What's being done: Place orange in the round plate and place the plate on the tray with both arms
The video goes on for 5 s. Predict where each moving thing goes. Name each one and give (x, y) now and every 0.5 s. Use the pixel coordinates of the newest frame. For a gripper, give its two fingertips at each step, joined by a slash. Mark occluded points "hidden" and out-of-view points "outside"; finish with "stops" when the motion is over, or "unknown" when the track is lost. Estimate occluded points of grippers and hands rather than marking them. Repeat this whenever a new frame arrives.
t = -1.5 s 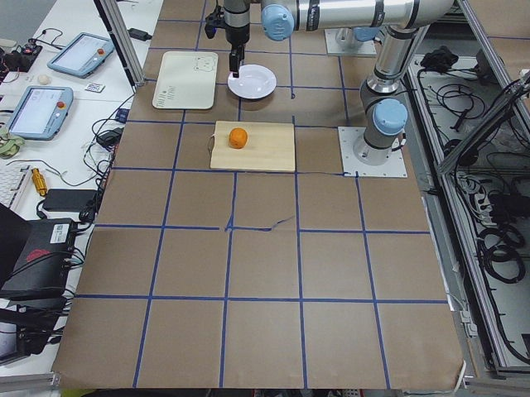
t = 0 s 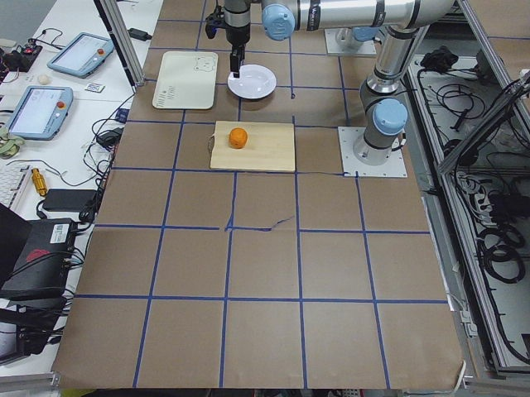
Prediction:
orange: (238, 138) (238, 138) (238, 138) (238, 138) (238, 138) (238, 138) (238, 138) (238, 138) (238, 138) (236, 131) (228, 104)
robot's left gripper: (238, 78)/(242, 61) (238, 78)/(242, 61) (237, 78)/(242, 61) (238, 79)/(242, 61) (237, 81)/(241, 63) (235, 98)/(238, 80) (235, 128)/(236, 110) (234, 142)/(236, 124) (237, 148)/(238, 131) (236, 144)/(235, 131) (227, 115)/(224, 102)

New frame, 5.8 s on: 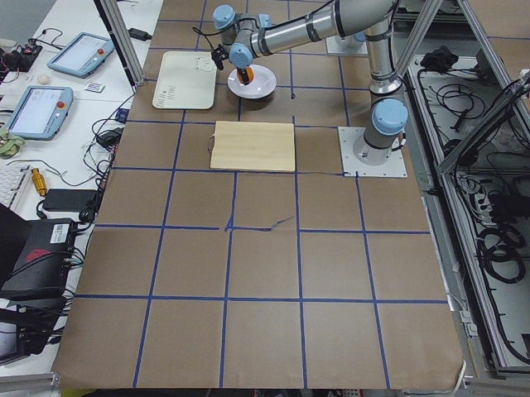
robot's left gripper: (249, 84)/(244, 74) (250, 83)/(243, 69) (233, 85)/(228, 71) (216, 98)/(209, 82) (215, 95)/(208, 79) (221, 84)/(215, 67) (231, 79)/(229, 62) (238, 79)/(236, 63) stops
robot's right gripper: outside outside outside (235, 12)/(235, 2) (242, 33)/(242, 25) (248, 61)/(251, 55) (250, 71)/(253, 66) (251, 74)/(255, 70) (252, 76)/(255, 73) stops

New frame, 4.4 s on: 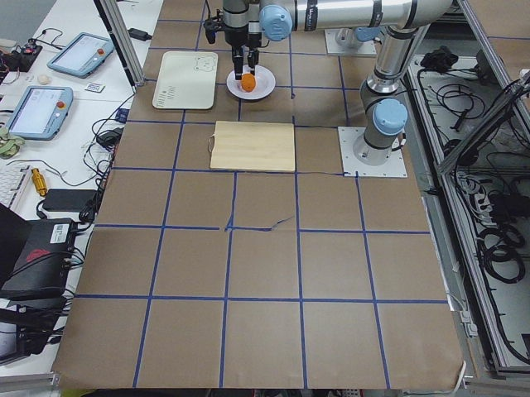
orange: (248, 82) (240, 83) (232, 82) (222, 77) (204, 78) (183, 80) (184, 79) (186, 78) stops
white round plate: (251, 82) (245, 80) (238, 77) (226, 71) (207, 71) (187, 74) stops
robot's right gripper: (253, 76)/(255, 74) (251, 73)/(252, 72) (241, 67)/(241, 67) (230, 61)/(231, 60) (209, 59)/(209, 59) (193, 64)/(193, 64) (193, 63)/(193, 63) (190, 53)/(196, 51) (196, 29)/(204, 23) outside outside

